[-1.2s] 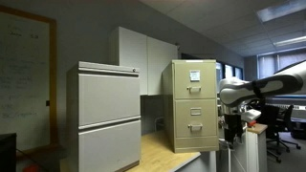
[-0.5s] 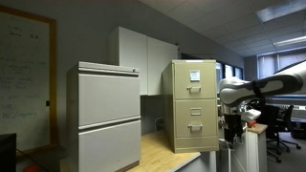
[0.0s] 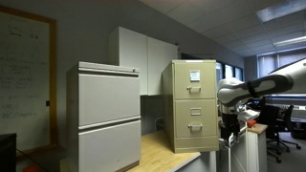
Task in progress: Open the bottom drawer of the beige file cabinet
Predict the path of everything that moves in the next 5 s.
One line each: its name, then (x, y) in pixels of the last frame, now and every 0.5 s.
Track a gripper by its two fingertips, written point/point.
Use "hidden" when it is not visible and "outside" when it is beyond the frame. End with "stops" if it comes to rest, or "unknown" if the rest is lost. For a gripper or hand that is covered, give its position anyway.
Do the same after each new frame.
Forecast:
gripper: (236, 141)/(228, 146) (221, 128)/(211, 130) (211, 121)/(202, 119) (206, 118)/(198, 114) (205, 127)/(198, 121) (208, 132)/(201, 124) (203, 133)/(197, 124) (200, 131)/(197, 127) stops

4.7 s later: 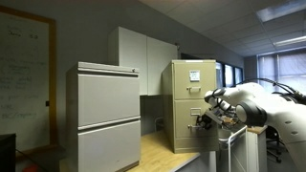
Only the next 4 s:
beige file cabinet drawer: (196, 118) (197, 120) (199, 122) (202, 124) (206, 127) (208, 129) stops
gripper: (199, 129)/(197, 128) (201, 131)/(199, 129) (204, 134)/(202, 132) (209, 137)/(206, 136) (214, 142)/(211, 141) (219, 146)/(216, 144) (226, 149)/(217, 144) (233, 147)/(218, 143) (230, 143)/(216, 139)

